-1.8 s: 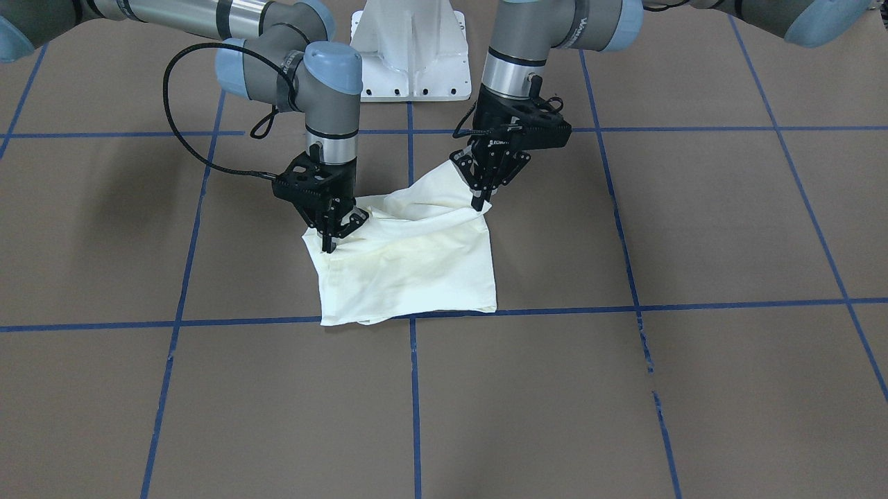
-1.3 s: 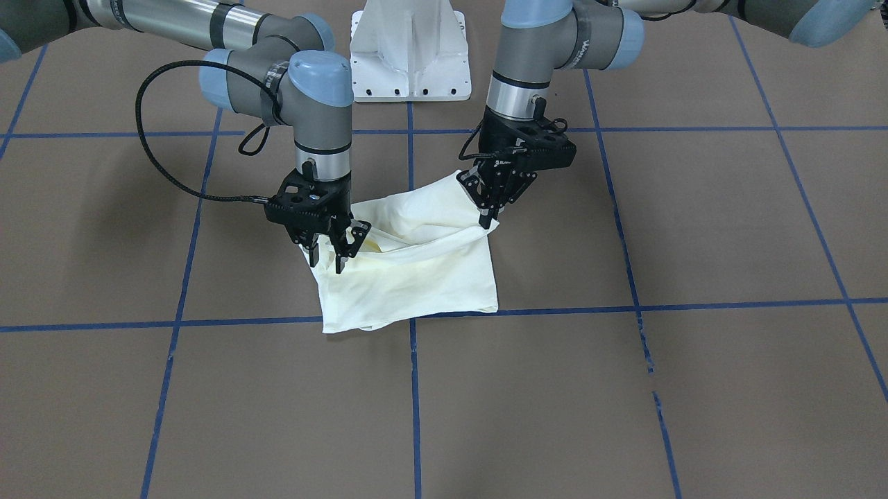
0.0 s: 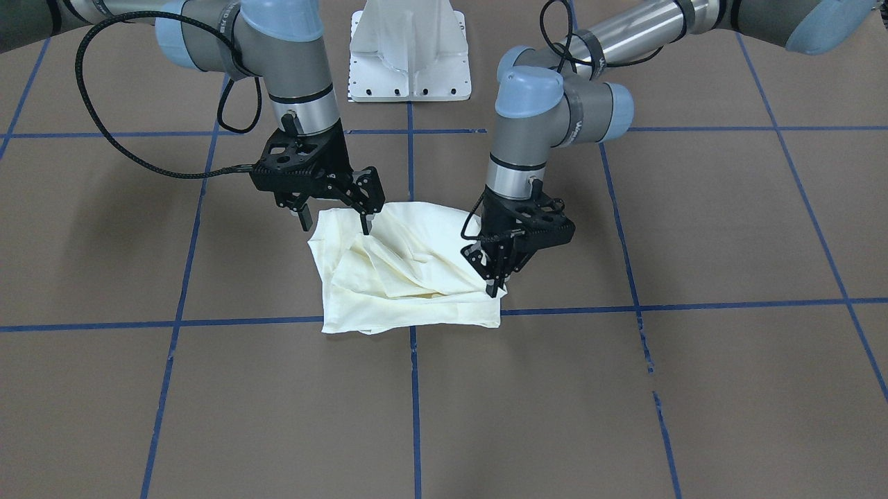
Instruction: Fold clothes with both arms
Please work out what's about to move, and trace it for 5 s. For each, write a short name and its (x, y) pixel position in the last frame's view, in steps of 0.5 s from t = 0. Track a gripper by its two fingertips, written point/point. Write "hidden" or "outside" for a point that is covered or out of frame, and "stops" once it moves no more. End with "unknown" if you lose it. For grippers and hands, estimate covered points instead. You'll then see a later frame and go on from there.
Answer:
cream white garment: (404, 269) (411, 274) (413, 276) (413, 276) (413, 276) (413, 276) (413, 283) stops
robot's left gripper: (505, 311)/(503, 312) (525, 307)/(497, 309) (591, 287)/(537, 277) (596, 284)/(542, 273) (597, 284)/(543, 273) (600, 282)/(546, 270) (600, 277)/(547, 267) (598, 276)/(545, 266) (573, 266)/(522, 255) (510, 258)/(470, 245) (494, 265)/(458, 252)
robot's right gripper: (367, 232)/(312, 229) (379, 225)/(326, 223) (386, 240)/(341, 236) (387, 248)/(353, 245) (381, 249)/(368, 248) (372, 260)/(370, 259) (354, 321)/(352, 321) (342, 346)/(335, 345) (367, 340)/(311, 337) (352, 323)/(291, 324) (345, 321)/(284, 322)

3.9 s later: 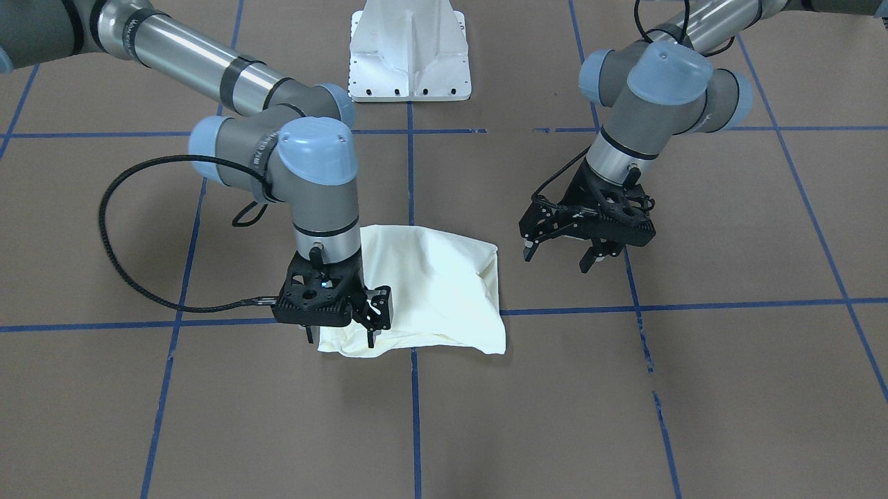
cream white garment: (412, 288) (412, 288) (412, 288) (412, 288) (413, 288) (419, 285) (426, 282) stops
robot's left gripper: (580, 269)/(529, 258) (515, 257)/(474, 245) (495, 264)/(459, 251) (491, 269)/(458, 257) (479, 265)/(460, 257) (481, 254)/(480, 253) (496, 248)/(495, 247) (510, 245)/(506, 243) (524, 244)/(496, 227) (505, 238)/(476, 220) (511, 244)/(482, 229)
robot's right gripper: (368, 344)/(318, 340) (353, 324)/(292, 325) (345, 321)/(285, 322) (342, 322)/(282, 322) (341, 322)/(280, 322) stops

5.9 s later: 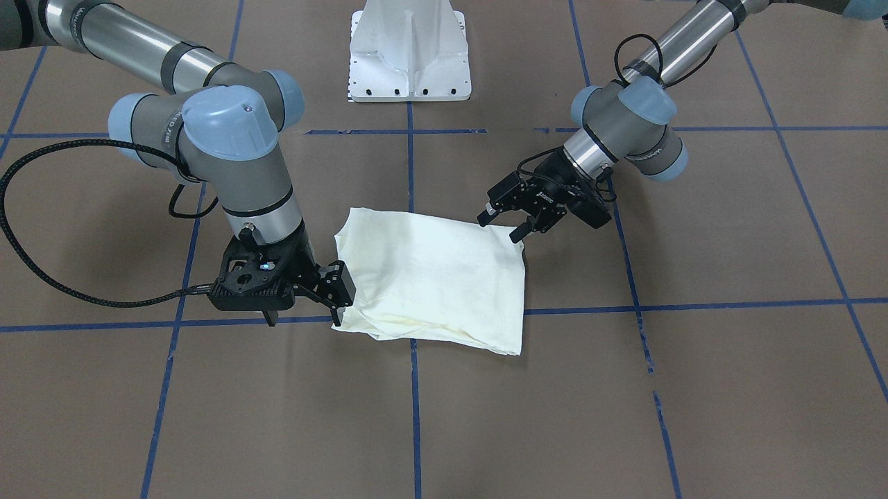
robot's left gripper: (511, 240)/(481, 225) (563, 235)/(533, 212) (579, 233)/(548, 209) (579, 234)/(548, 209) (580, 237)/(548, 212) (588, 245)/(555, 224) (695, 259)/(648, 239) outside/(833, 193) outside outside outside
robot's right gripper: (338, 322)/(278, 322) (386, 292)/(329, 292) (399, 280)/(347, 277) (360, 310)/(309, 307) (304, 341)/(248, 340) (279, 314)/(215, 320) (100, 301)/(15, 315) outside outside outside outside

